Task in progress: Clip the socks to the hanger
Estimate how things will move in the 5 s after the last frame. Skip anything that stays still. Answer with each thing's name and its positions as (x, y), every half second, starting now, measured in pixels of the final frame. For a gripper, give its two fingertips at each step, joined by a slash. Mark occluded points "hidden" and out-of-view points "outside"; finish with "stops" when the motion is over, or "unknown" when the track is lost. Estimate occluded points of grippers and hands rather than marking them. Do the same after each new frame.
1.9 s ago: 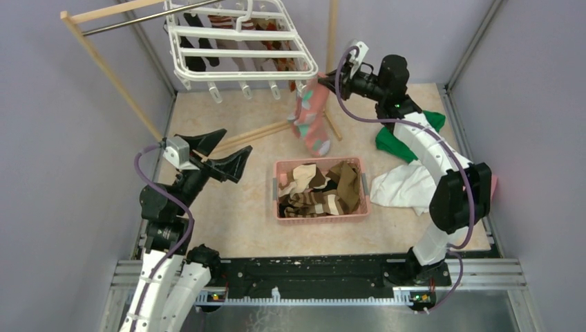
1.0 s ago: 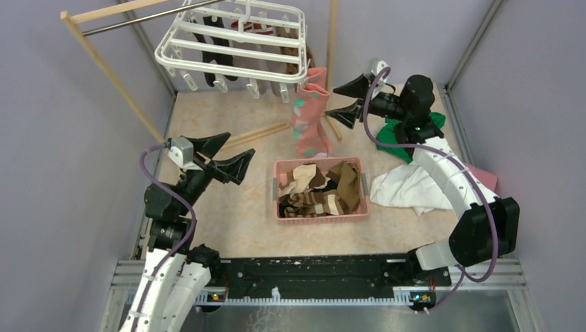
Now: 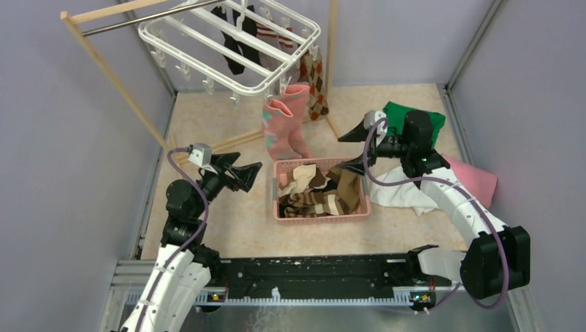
pink patterned sock: (279, 131) (267, 135) (255, 138) (255, 140) (257, 140) (262, 137) (267, 135) (271, 133) (272, 132) (269, 134) (268, 135)
brown striped sock: (312, 199) (312, 199) (312, 199) (312, 199) (311, 198) (316, 189) (320, 175) (324, 160) (324, 151) (315, 165) (314, 176)
robot's left gripper: (240, 153)/(260, 162) (237, 163)/(258, 169) (232, 168)/(253, 172) (232, 170)/(253, 173) (232, 170)/(253, 174) (234, 170)/(255, 174) (252, 163)/(267, 178) (262, 159)/(273, 179) (276, 168)/(287, 192) (288, 162)/(299, 181) (298, 160)/(304, 177)
robot's right gripper: (336, 164)/(338, 140) (331, 200)/(327, 179) (329, 204)/(326, 196) (318, 208)/(315, 202) (315, 202)/(314, 198) (328, 182)/(328, 181) (331, 144)/(331, 143) (333, 129)/(333, 128) (326, 127)/(326, 126) (324, 152)/(324, 151) (319, 167)/(319, 166)

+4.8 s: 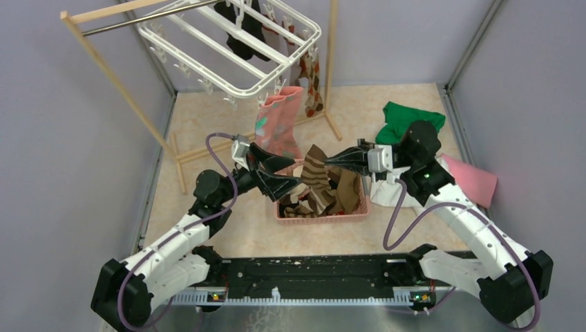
brown striped sock: (315, 175) (310, 179) (305, 181) (295, 178) (289, 170) (294, 169) (293, 172) (303, 180) (309, 183) (306, 184) (302, 182)
robot's left gripper: (294, 161)/(302, 178) (305, 162)/(305, 174) (301, 167)/(301, 167) (290, 164)/(290, 164) (284, 155)/(284, 155) (289, 152)/(289, 152) (288, 152)/(288, 152) (277, 147)/(290, 178) (294, 154)/(298, 172) (297, 163)/(297, 163) (288, 161)/(288, 161)
robot's right gripper: (322, 162)/(322, 161) (316, 168)/(316, 167) (317, 173)/(315, 162) (316, 177)/(317, 153) (307, 168)/(309, 153) (298, 155)/(297, 145) (298, 150)/(298, 149) (304, 154)/(303, 153) (305, 160)/(305, 159) (305, 161)/(305, 160) (306, 167)/(305, 148)

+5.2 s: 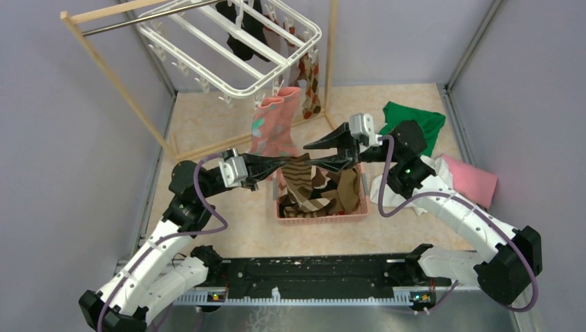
brown striped sock: (299, 180) (299, 180) (301, 180) (301, 180) (304, 183) (305, 185) (305, 185) (302, 184) (297, 183) (286, 180) (274, 178)
robot's left gripper: (289, 159)/(289, 159) (287, 156)/(287, 156) (269, 145)/(285, 175) (247, 149)/(269, 165) (230, 140)/(244, 156) (226, 114)/(233, 127) (221, 99)/(227, 114) (228, 101)/(233, 116) (238, 142)/(247, 164) (261, 153)/(268, 183) (261, 144)/(268, 166)
robot's right gripper: (304, 160)/(303, 148) (298, 159)/(298, 155) (298, 157)/(297, 156) (297, 156)/(297, 155) (300, 162)/(300, 161) (301, 164)/(300, 163) (298, 165)/(298, 164) (296, 163)/(296, 162) (295, 161)/(295, 160) (280, 160)/(280, 159) (272, 153)/(271, 152)

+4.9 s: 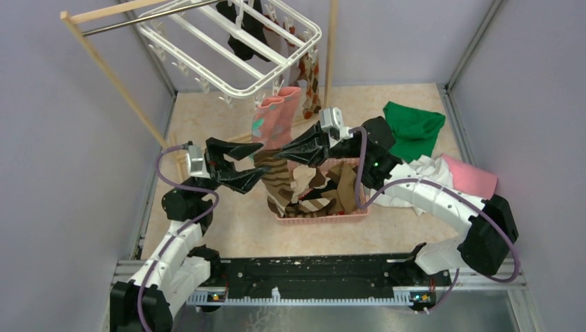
brown striped sock: (275, 179) (271, 169) (270, 168) (268, 171) (260, 180) (255, 187) stops
robot's left gripper: (262, 144)/(269, 166) (261, 146)/(265, 162) (259, 144)/(262, 156) (260, 150)/(260, 150) (253, 170)/(253, 170) (251, 174)/(251, 174) (250, 176)/(250, 176) (249, 177)/(249, 177) (251, 176)/(251, 176) stops
robot's right gripper: (272, 154)/(272, 153) (270, 147)/(270, 146) (270, 147)/(270, 146) (269, 152)/(269, 141) (276, 149)/(277, 125) (263, 134)/(265, 112) (238, 133)/(246, 115) (224, 127)/(238, 112) (223, 111)/(240, 97) (219, 107)/(237, 94) (217, 100)/(233, 88)

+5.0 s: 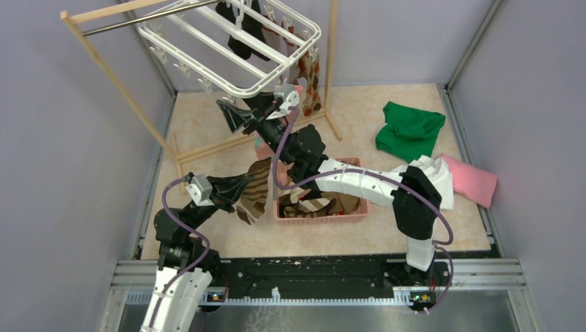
brown striped sock: (255, 191) (255, 189) (255, 188) (252, 180) (250, 170) (249, 158) (247, 150) (246, 148) (244, 146) stops
robot's left gripper: (253, 173)/(253, 173) (254, 172)/(254, 172) (254, 171)/(254, 171) (250, 164)/(250, 164) (245, 153)/(245, 153) (243, 137)/(243, 137) (242, 128)/(242, 128) (242, 126)/(242, 126) (241, 124)/(241, 124) (236, 125)/(236, 125) (238, 130)/(238, 130)
robot's right gripper: (217, 100)/(234, 88) (217, 98)/(231, 88) (221, 91)/(227, 88) (222, 91)/(226, 87) (231, 92)/(234, 87) (235, 94)/(238, 90) stops

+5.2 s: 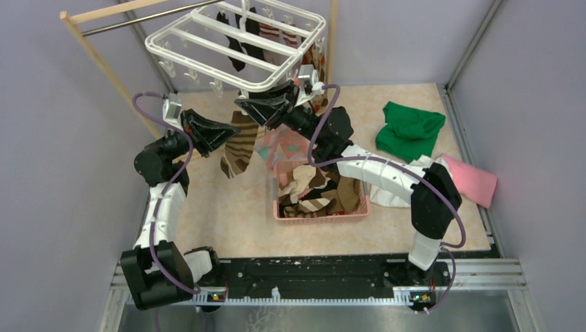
robot's left gripper: (238, 127)/(238, 127) (238, 125)/(238, 125) (241, 125)/(241, 125) (242, 125)/(242, 125) (242, 127)/(242, 127) (242, 127)/(242, 127) (241, 125)/(241, 125) (241, 121)/(241, 121) (239, 117)/(239, 117) stops

